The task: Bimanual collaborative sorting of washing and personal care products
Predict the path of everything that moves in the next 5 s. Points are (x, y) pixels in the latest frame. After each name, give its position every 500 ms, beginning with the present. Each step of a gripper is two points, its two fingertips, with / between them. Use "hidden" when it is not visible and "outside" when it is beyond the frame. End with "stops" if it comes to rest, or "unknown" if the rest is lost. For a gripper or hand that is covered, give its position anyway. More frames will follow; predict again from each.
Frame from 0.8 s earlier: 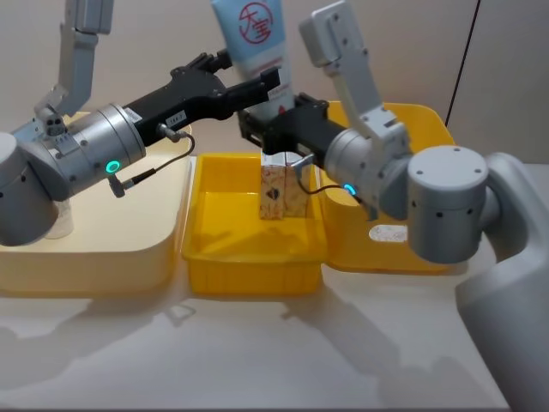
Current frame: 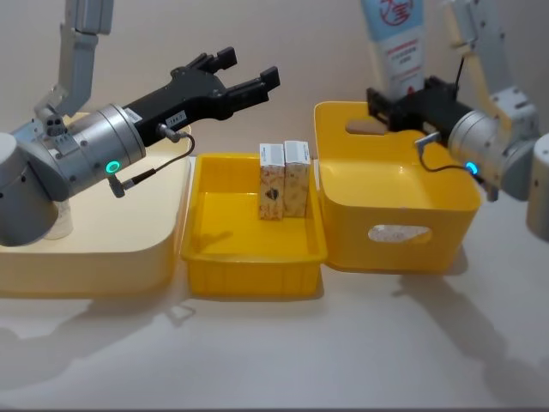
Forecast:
blue and white cleanser tube: (397, 41) (417, 34) (386, 51) (361, 111) (351, 186) stops
robot's left gripper: (233, 56)/(275, 77) (233, 56)/(275, 77) (233, 56)/(275, 77) (233, 56)/(275, 77) (233, 56)/(275, 77) (233, 56)/(275, 77) (233, 56)/(275, 77) (227, 67)/(270, 89) (199, 114)/(246, 139) (168, 153)/(219, 180) (139, 182)/(194, 210)
robot's right gripper: (372, 93)/(407, 78) (395, 78)/(428, 65) (378, 92)/(408, 79) (352, 125)/(387, 108) (340, 148)/(376, 129) (345, 138)/(382, 119) (360, 106)/(400, 84) (383, 63)/(428, 39) (394, 47)/(442, 22) (375, 81)/(422, 55) (359, 113)/(406, 87)

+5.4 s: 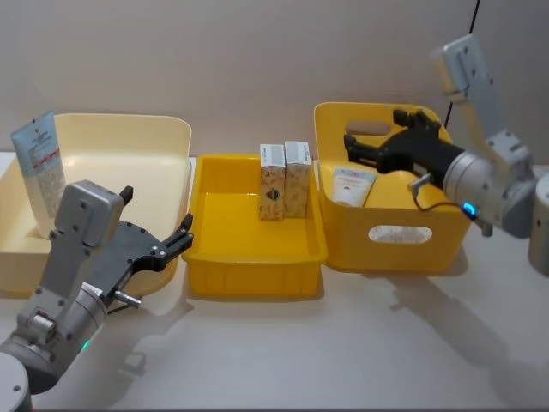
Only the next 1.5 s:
robot's right gripper: (349, 138)/(397, 113) (342, 166)/(391, 142) (341, 191)/(393, 170) (346, 216)/(401, 198)

